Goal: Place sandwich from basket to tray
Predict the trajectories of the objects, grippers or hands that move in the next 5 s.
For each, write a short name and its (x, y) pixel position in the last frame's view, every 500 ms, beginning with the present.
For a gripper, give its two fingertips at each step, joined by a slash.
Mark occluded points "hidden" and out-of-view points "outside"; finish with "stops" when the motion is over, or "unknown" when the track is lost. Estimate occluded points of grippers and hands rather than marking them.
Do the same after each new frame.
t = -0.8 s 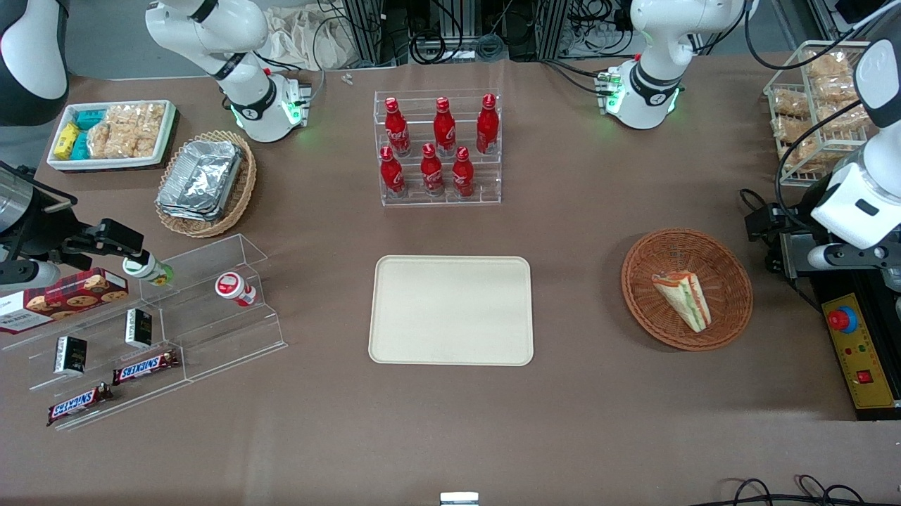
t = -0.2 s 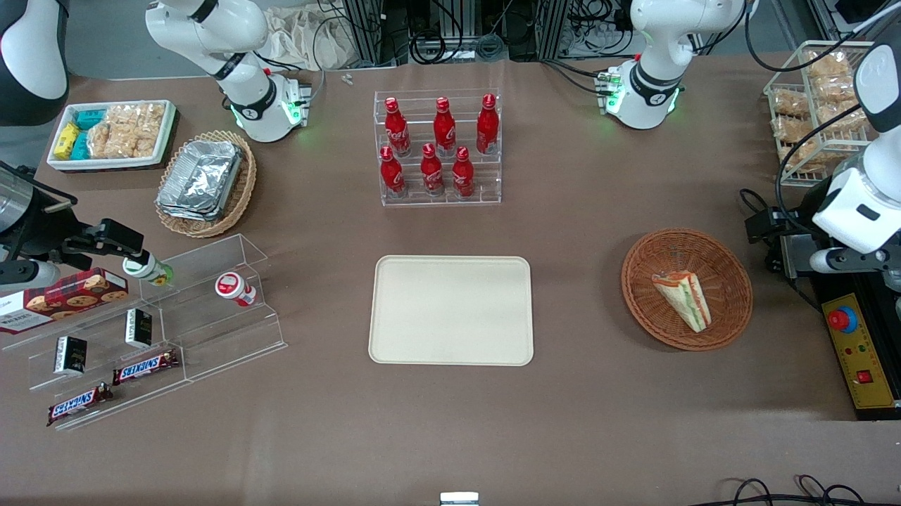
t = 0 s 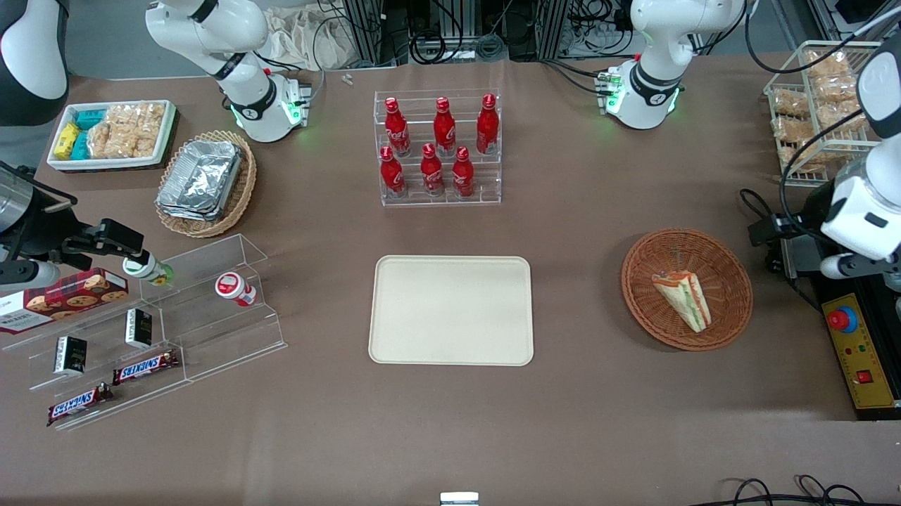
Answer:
triangular sandwich: (684, 298) (684, 298) (684, 298) (684, 298) (684, 298) (684, 298) (685, 297) (680, 292) (660, 283) (609, 295) (558, 307)
gripper: (752, 244)/(806, 235) (744, 275)/(786, 255) (701, 298)/(739, 279) (675, 302)/(710, 285) (669, 303)/(703, 286) (669, 300)/(694, 288) (677, 296)/(683, 293) (688, 289)/(694, 287) (653, 274)/(660, 273) (535, 285)/(541, 285) (512, 297)/(517, 298)

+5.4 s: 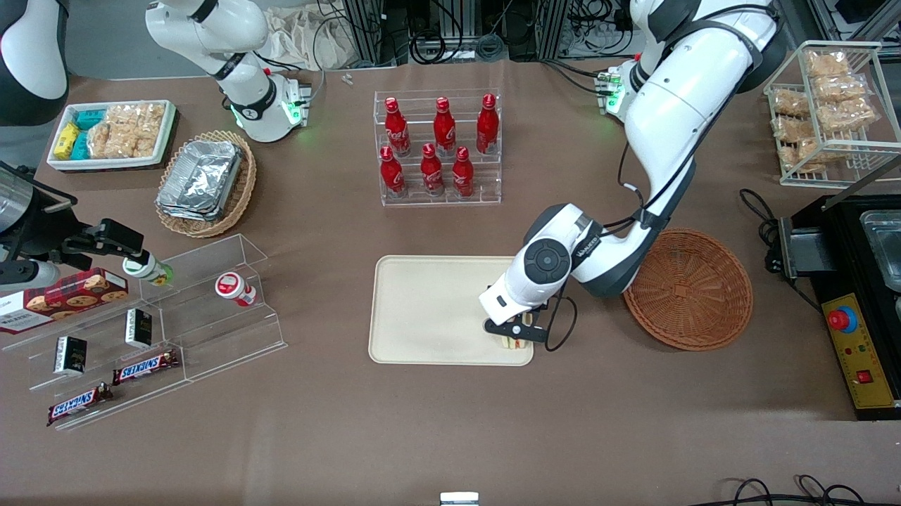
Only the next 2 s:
gripper: (508, 305)/(513, 306) (498, 308)/(520, 312) (523, 311)/(566, 316) (637, 301)/(688, 294) (672, 263)/(720, 254)

